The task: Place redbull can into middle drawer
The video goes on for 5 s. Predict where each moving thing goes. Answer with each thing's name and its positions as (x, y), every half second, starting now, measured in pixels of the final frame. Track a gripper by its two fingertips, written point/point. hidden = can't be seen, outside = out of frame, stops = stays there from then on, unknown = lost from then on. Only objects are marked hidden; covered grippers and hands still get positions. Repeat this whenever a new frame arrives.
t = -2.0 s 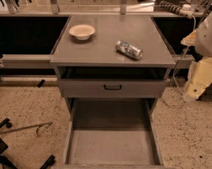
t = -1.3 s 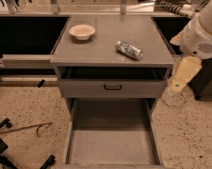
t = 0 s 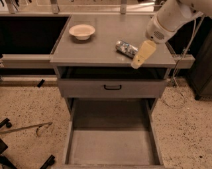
silver and blue redbull can: (129, 50) (129, 50) (129, 50) (129, 50) (129, 50) (129, 50) (128, 49) (131, 49) (133, 50) (134, 51) (135, 51)
robot gripper with cream fingers: (134, 66)/(138, 47) (130, 63)/(133, 46) (125, 59)/(129, 44) (123, 57)/(127, 44) (125, 59)/(130, 46) (127, 60)/(132, 48) (128, 57)/(132, 49) (132, 56)/(135, 48) (135, 57)/(138, 49) (137, 59)/(140, 50) (138, 59)/(142, 50)

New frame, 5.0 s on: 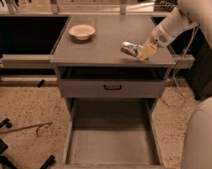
silver and blue redbull can: (135, 51) (144, 61) (143, 79) (138, 96) (133, 103) (127, 113) (118, 127) (112, 131) (108, 130) (105, 124) (103, 121)
robot gripper with cream fingers: (138, 59)/(142, 50) (146, 70)/(151, 58) (146, 88)/(150, 75) (141, 106)/(145, 93) (137, 113)/(140, 99) (130, 123)/(134, 109) (121, 137)/(125, 124) (114, 141)/(119, 128) (110, 139)/(115, 128) (106, 133)/(110, 123) (103, 129)/(108, 121)

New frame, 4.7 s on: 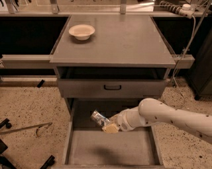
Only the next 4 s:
silver and blue redbull can: (103, 121) (103, 122) (104, 123) (107, 125) (111, 126) (113, 130) (114, 132) stops
robot gripper with cream fingers: (103, 129)/(108, 120) (103, 129)/(108, 121) (104, 131)/(109, 123) (107, 132)/(112, 125) (111, 134)/(116, 126) (113, 137)/(118, 130) (114, 138)/(118, 131) stops

